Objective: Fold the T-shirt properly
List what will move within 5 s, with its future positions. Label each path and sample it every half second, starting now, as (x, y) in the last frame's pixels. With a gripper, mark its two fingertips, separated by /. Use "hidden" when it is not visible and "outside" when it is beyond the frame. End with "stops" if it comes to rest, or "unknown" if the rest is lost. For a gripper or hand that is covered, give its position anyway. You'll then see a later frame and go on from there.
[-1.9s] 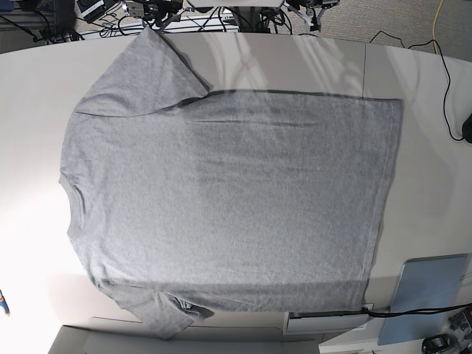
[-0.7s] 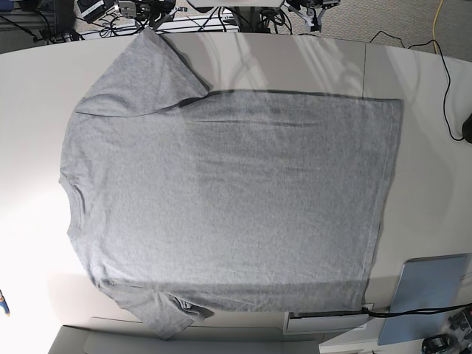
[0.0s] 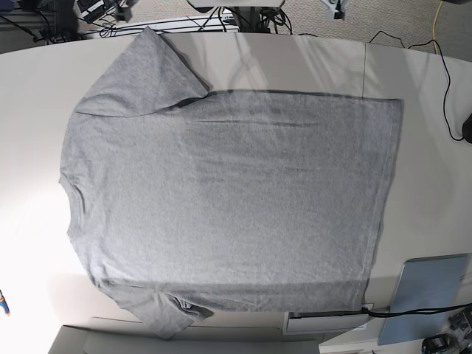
grey T-shirt: (220, 192) (220, 192) (220, 192) (220, 192) (220, 192) (219, 193) (218, 194) (218, 195) (218, 196) (219, 192) (225, 171)
robot's left gripper: outside outside (399, 59)/(381, 45) (397, 103)/(382, 81) (383, 120)/(370, 99) (389, 136)/(376, 116) (378, 120)/(378, 118) (379, 119)/(378, 118) (379, 119)/(378, 118) (379, 115)/(378, 113) (383, 74)/(382, 73)
robot's right gripper: outside outside (82, 16)/(68, 27) (86, 41)/(71, 56) (76, 68)/(62, 83) (74, 73)/(60, 88) (70, 71)/(59, 87) (99, 63)/(95, 79) (111, 85)/(107, 101) (106, 85)/(105, 87) (101, 46)/(100, 47)

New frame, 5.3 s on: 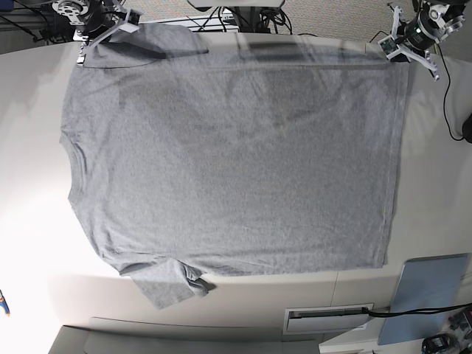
grey T-shirt: (228, 159) (228, 159) (228, 170) (228, 181) (229, 192) (229, 195) (229, 195) (229, 195) (229, 195) (229, 195) (229, 181)
robot's left gripper: (388, 55)/(388, 53) (386, 56)/(385, 55) (394, 98)/(393, 97) (388, 124)/(386, 122) (387, 145)/(386, 144) (385, 154)/(384, 153) (385, 155)/(384, 154) (385, 164)/(384, 163) (406, 166)/(388, 156) (373, 152)/(372, 152) (377, 130)/(377, 130)
robot's right gripper: (100, 37)/(100, 38) (99, 63)/(99, 64) (96, 103)/(95, 104) (89, 132)/(89, 133) (84, 156)/(83, 157) (87, 168)/(86, 169) (89, 169)/(88, 170) (88, 168)/(87, 169) (90, 161)/(76, 172) (84, 153)/(83, 153) (89, 119)/(88, 119)

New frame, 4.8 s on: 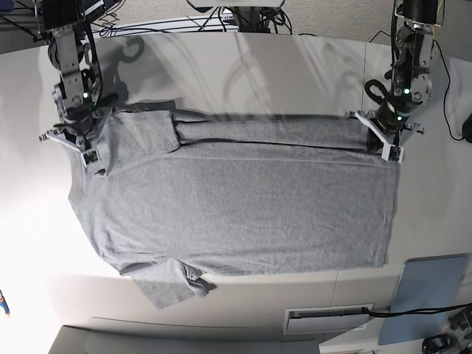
grey T-shirt: (229, 195) (229, 160) (226, 125) stops
robot's left gripper: (373, 146)/(372, 146) (375, 101)/(375, 100) (378, 66)/(378, 65) (403, 106)/(402, 106) (424, 180)/(407, 179) (409, 211)/(393, 211) (396, 201)/(382, 201) (392, 208)/(391, 208) (390, 206)/(389, 206) (389, 200)/(388, 200) (389, 200)/(388, 200)
robot's right gripper: (87, 135)/(86, 135) (87, 94)/(87, 94) (75, 64)/(75, 64) (63, 100)/(63, 100) (84, 148)/(64, 153) (101, 163)/(82, 167) (99, 172)/(80, 175) (99, 172)/(80, 175) (101, 176)/(83, 180) (112, 215)/(96, 218) (116, 205)/(113, 206)

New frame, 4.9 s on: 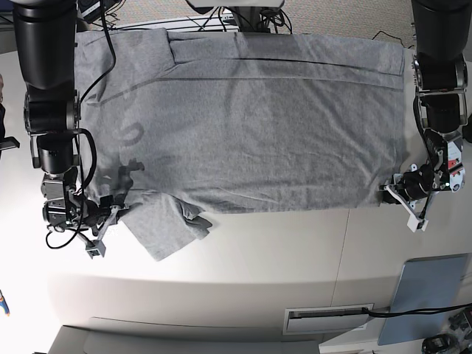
grey T-shirt: (226, 125) (227, 118) (227, 111) (228, 97) (229, 89) (229, 87) (229, 83) stops
robot's left gripper: (389, 200)/(388, 200) (391, 200)/(389, 200) (404, 182)/(403, 181) (415, 143)/(413, 143) (411, 112)/(410, 112) (411, 112)/(410, 112) (412, 116)/(411, 116) (411, 108)/(410, 107) (406, 106)/(404, 105) (414, 111)/(396, 103) (408, 112)/(389, 105)
robot's right gripper: (119, 207)/(107, 209) (115, 208)/(114, 208) (91, 192)/(91, 193) (81, 128)/(80, 128) (84, 86)/(83, 87) (83, 78)/(83, 78) (71, 84)/(70, 85) (67, 72)/(67, 73) (67, 74)/(57, 77) (75, 112)/(63, 114) (96, 127)/(85, 130)

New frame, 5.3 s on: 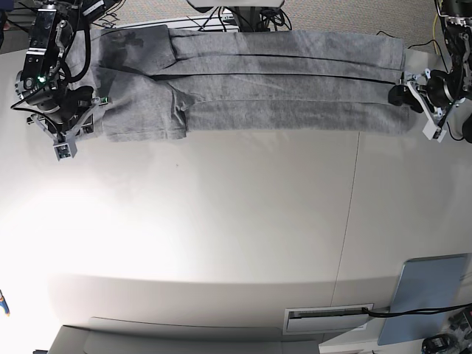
grey T-shirt: (230, 82) (230, 82) (230, 82) (230, 82) (230, 82) (230, 82) (237, 82) (245, 83) (249, 84) (229, 84) (208, 83)
robot's left gripper: (412, 109)/(392, 103) (429, 103)/(412, 102) (422, 94)/(407, 95) (411, 90)/(399, 93) (404, 85)/(394, 87) (401, 84)/(392, 85) (394, 88)/(386, 89) (400, 93)/(399, 93) (411, 114)/(409, 114) (325, 104)/(323, 103) (256, 95)/(254, 94)
robot's right gripper: (94, 124)/(82, 126) (94, 123)/(82, 126) (120, 102)/(109, 105) (119, 102)/(109, 105) (120, 102)/(109, 105) (120, 102)/(109, 105) (120, 102)/(109, 105) (120, 101)/(110, 105) (102, 106)/(92, 108) (88, 108)/(78, 110) (88, 108)/(78, 110)

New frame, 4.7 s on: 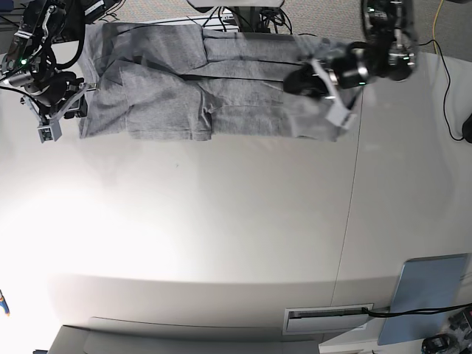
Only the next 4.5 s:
grey T-shirt: (217, 83) (203, 83) stops
robot's left gripper: (287, 93)/(285, 92) (253, 97)/(251, 96) (217, 92)/(200, 75) (253, 111)/(234, 91) (250, 87)/(231, 66) (228, 72)/(227, 71) (240, 82)/(228, 64) (238, 78)/(236, 74) (206, 64)/(204, 60) (206, 63)/(201, 50)

